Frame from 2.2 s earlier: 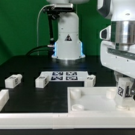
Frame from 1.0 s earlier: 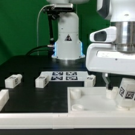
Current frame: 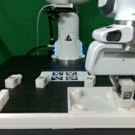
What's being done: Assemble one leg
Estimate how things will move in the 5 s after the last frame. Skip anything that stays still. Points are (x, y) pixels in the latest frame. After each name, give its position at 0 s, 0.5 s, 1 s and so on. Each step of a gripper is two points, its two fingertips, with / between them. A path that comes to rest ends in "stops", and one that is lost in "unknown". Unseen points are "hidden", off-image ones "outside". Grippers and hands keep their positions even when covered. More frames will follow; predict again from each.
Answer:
white table leg with tags: (125, 94) (124, 94) (123, 94) (123, 94) (121, 94) stops
gripper: (120, 92)/(131, 91) (119, 91)/(131, 92) (119, 90)/(129, 94) (124, 90)/(131, 94) (117, 88)/outside (115, 89)/outside (110, 92)/outside (111, 92)/(133, 91) (117, 92)/(127, 91) (116, 93)/(127, 93) (117, 92)/(129, 93)

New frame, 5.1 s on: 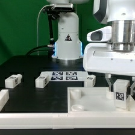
gripper: (117, 92)/(128, 94) (119, 91)/(126, 94) (121, 90)/(127, 95) (114, 90)/(134, 95) (109, 92)/outside (108, 92)/(134, 92) (115, 92)/(127, 93) (117, 92)/(128, 93) (119, 91)/(127, 94) (123, 91)/(126, 94) (118, 90)/(131, 96)

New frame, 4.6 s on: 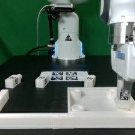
white table leg with tags: (123, 95) (123, 95) (123, 95) (123, 95) (120, 95) (119, 95) (121, 94) stops
gripper: (123, 91)/(126, 94) (117, 90)/(134, 95) (110, 90)/outside (107, 89)/(133, 90) (114, 89)/(126, 90) (114, 89)/(126, 91) (120, 88)/(126, 90) (123, 87)/(125, 90) (121, 86)/(130, 91) (114, 87)/outside (109, 88)/outside

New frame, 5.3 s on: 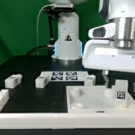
gripper: (113, 88)/(131, 90) (116, 88)/(128, 90) (115, 88)/(125, 90) (117, 87)/(121, 90) (120, 87)/(120, 89) (118, 86)/(126, 91) (111, 86)/(132, 91) (107, 85)/(133, 89) (112, 82)/(133, 85) (116, 83)/(128, 84) (116, 83)/(127, 85)

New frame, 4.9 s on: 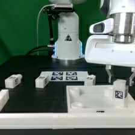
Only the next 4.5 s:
white table leg with tags: (120, 93) (118, 94) (119, 95) (119, 95) (119, 95) (119, 95) (119, 95) (119, 95) (115, 95) (109, 95)
white square tabletop: (98, 100) (97, 100) (97, 100) (97, 100) (97, 100) (97, 100) (97, 100) (97, 100) (94, 99) (90, 98)
gripper: (116, 83)/(127, 84) (115, 84)/(122, 86) (119, 85)/(119, 87) (118, 84)/(119, 88) (114, 84)/(129, 89) (111, 85)/outside (108, 85)/(134, 88) (114, 86)/(127, 88) (111, 86)/(123, 88) (101, 85)/(112, 88)

